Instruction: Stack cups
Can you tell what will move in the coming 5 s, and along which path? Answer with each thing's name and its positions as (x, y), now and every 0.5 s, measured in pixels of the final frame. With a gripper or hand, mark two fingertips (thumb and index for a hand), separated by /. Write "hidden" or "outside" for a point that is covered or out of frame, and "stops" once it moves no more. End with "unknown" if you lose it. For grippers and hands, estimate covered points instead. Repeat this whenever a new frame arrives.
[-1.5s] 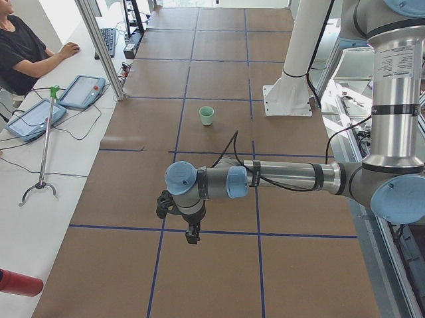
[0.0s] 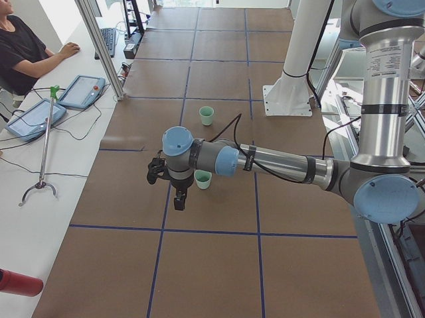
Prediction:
light green cup: (203, 179) (203, 179) (203, 179) (203, 179) (204, 178) (204, 162) (202, 131) (201, 101) (204, 103) (206, 104) (207, 107)
black robot gripper: (179, 210)/(181, 203) (189, 201)/(191, 193) (196, 195)/(198, 187) (201, 194)/(203, 187) (201, 189)/(203, 184) (201, 171)/(202, 167) (201, 139)/(200, 134) (201, 108)/(199, 103) (204, 109)/(201, 104) stops
person's hand: (72, 46)/(80, 48) (82, 39)/(89, 40) (93, 33)/(98, 35) (102, 31)/(107, 34) (82, 40)/(89, 42) (72, 45)/(80, 47) stops

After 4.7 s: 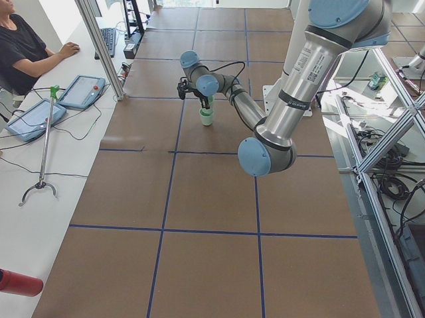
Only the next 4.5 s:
light green cup: (207, 105) (207, 108) (207, 111) stops
black robot gripper: (207, 109)/(205, 105) (203, 111)/(201, 107) (200, 113)/(198, 108) (192, 127)/(191, 122) (175, 165)/(176, 161) (158, 203)/(162, 200) (155, 226)/(160, 223) (159, 236)/(163, 232) (162, 242)/(165, 237) (162, 242)/(165, 237)

